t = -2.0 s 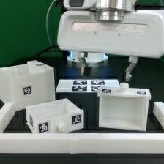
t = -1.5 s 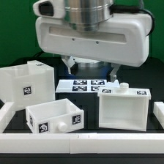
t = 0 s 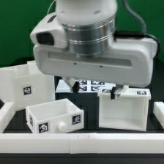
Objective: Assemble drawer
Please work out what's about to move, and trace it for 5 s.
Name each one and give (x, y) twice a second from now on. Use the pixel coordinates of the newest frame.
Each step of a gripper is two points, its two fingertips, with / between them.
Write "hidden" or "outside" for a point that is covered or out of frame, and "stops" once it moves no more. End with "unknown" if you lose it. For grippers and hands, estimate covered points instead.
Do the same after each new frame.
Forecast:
white drawer tray with knob: (124, 109) (124, 109) (124, 109) (124, 109) (124, 109) (123, 109) (122, 109) (122, 105) (124, 94) (125, 82) (121, 84)
gripper: (78, 93)/(110, 97) (71, 83)/(100, 88) (89, 93)/(121, 95) (90, 95)/(122, 97) (79, 96)/(108, 99) (86, 102)/(114, 105) (88, 103)/(111, 105) (97, 104)/(99, 104) (100, 92)/(101, 92) (100, 78)/(101, 78) (96, 74)/(98, 74)

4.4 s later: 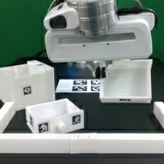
white drawer tray with knob: (126, 81) (122, 85) (117, 83) (105, 80) (96, 82) (108, 87) (105, 89) (103, 90) stops
gripper: (100, 77)/(102, 77) (97, 76)/(99, 76) (96, 74)/(97, 74) (81, 73)/(82, 73) (76, 72)/(77, 72) (92, 80)/(93, 80) (86, 82)/(87, 82) (83, 81)/(90, 82) (65, 79)/(86, 81) (67, 77)/(91, 77) (70, 61)/(93, 61)

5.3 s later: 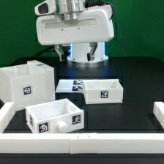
gripper: (65, 61)/(88, 60) (49, 59)/(71, 57) (39, 61)/(59, 60) (28, 61)/(48, 60) (29, 63)/(48, 62) (31, 70)/(49, 69) (19, 73)/(37, 75) (5, 69)/(24, 75) (21, 72)/(41, 76) (22, 74)/(38, 78) (23, 76)/(36, 79)

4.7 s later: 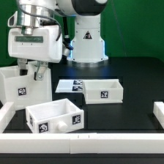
large white drawer housing: (25, 86) (25, 86) (25, 86) (26, 86) (29, 85) (31, 81) (30, 85) (29, 87) stops
gripper: (23, 76)/(36, 80) (26, 79)/(37, 82) (25, 83)/(35, 88) (29, 85)/(31, 86) (29, 85)/(30, 85) (32, 70)/(33, 71) (34, 61)/(35, 61) (29, 63)/(34, 63) (29, 66)/(45, 68) (32, 75)/(52, 80) (29, 82)/(48, 87)

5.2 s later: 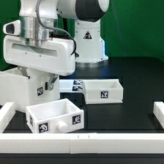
large white drawer housing: (29, 87) (29, 87) (28, 86) (33, 70) (36, 62) (33, 60) (32, 56) (32, 56) (30, 61) (29, 66) (30, 73)
gripper: (27, 83)/(47, 89) (32, 85)/(42, 87) (36, 86)/(37, 86) (40, 68)/(41, 68) (44, 60)/(45, 60) (43, 54)/(44, 54) (46, 55)/(47, 55) (46, 61)/(48, 60) (44, 74)/(45, 74) (44, 74)/(45, 74) (45, 87)/(46, 87)

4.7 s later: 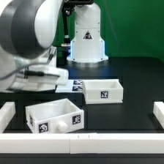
large white drawer housing: (29, 69) (31, 77) (30, 79) stops
gripper: (43, 79)/(44, 79) (46, 88)/(47, 88) (41, 87)/(51, 89) (35, 86)/(54, 90) (27, 88)/(48, 91) (24, 74)/(47, 75) (23, 55)/(46, 55) (22, 55)/(46, 54) (27, 55)/(51, 53) (24, 56)/(50, 53) (31, 59)/(54, 57)

